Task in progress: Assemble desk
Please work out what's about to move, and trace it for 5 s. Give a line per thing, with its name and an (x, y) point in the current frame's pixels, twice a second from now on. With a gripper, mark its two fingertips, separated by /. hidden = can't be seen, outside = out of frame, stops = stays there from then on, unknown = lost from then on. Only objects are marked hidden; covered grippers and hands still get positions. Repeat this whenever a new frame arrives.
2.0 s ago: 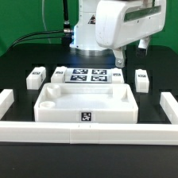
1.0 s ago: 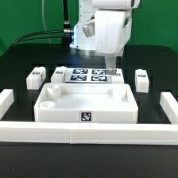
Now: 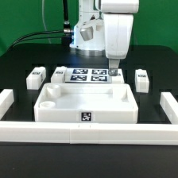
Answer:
white square tabletop: (86, 102) (86, 102) (86, 102) (85, 103) (86, 103) (98, 108) (114, 111) (119, 111) stops
gripper: (113, 74)/(110, 67) (103, 86)/(102, 76) (102, 98)/(101, 86) (102, 94)/(102, 90) (102, 93)/(102, 92) (108, 94)/(108, 93) (126, 100)/(126, 99) (131, 100)/(131, 99) (132, 102)/(129, 91) (132, 79)/(135, 70) (130, 79)/(134, 71)

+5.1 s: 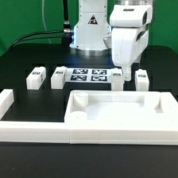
white table leg: (142, 81) (142, 81) (142, 81) (142, 81) (142, 81) (142, 81) (142, 81) hidden hidden hidden (144, 69)
gripper: (129, 79)/(134, 71) (131, 74)/(151, 70) (133, 75)/(158, 73) (129, 76)/(156, 76) (130, 78)/(156, 78) (131, 79)/(157, 79) (130, 79)/(156, 79) (131, 81)/(156, 81) (132, 84)/(153, 84) (138, 84)/(149, 84) (138, 69)/(149, 67)

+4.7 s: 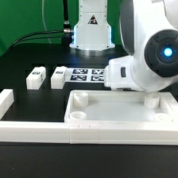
white table leg: hidden (144, 69) (145, 65) (146, 65) (149, 58) (161, 60) (164, 68) (165, 74) (167, 79) (169, 84) (171, 86)
gripper: (137, 82)/(148, 81) (139, 68)/(150, 66) (141, 63)/(154, 60) (143, 63)/(156, 60) (142, 47)/(156, 46) (156, 46)/(171, 44) (157, 53)/(172, 52) (158, 56)/(173, 54) (163, 63)/outside (164, 67)/outside (166, 69)/outside

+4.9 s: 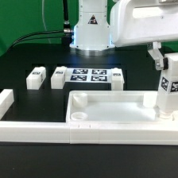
white table leg: (171, 86) (170, 87) (170, 89) (170, 89) (170, 89) (170, 89) (170, 89) (169, 89) (167, 88) stops
gripper: (166, 69)/outside (164, 72)/outside (165, 72)/outside (159, 73)/outside (156, 59)/outside (157, 61)/outside (154, 71)/outside (157, 74)/outside (164, 72)/outside (161, 71)/outside (163, 69)/outside

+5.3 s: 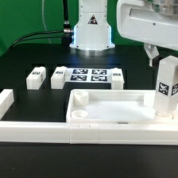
gripper: (163, 69)/outside (153, 69)/outside (153, 74)/outside (156, 79)/outside (163, 76)/(176, 72) (160, 75)/(176, 73) (158, 74)/(175, 75) (156, 73)/(171, 77) (161, 72)/(169, 77) (160, 68)/(176, 77) (153, 71)/outside

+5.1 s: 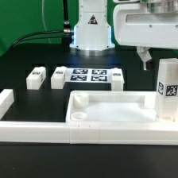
gripper: (153, 70)/outside (155, 74)/outside (153, 76)/outside (161, 75)/(176, 73) (158, 75)/(176, 74) (158, 74)/(172, 76) (163, 73)/(170, 77) (160, 70)/(176, 79) (154, 72)/outside (151, 73)/outside (154, 76)/outside

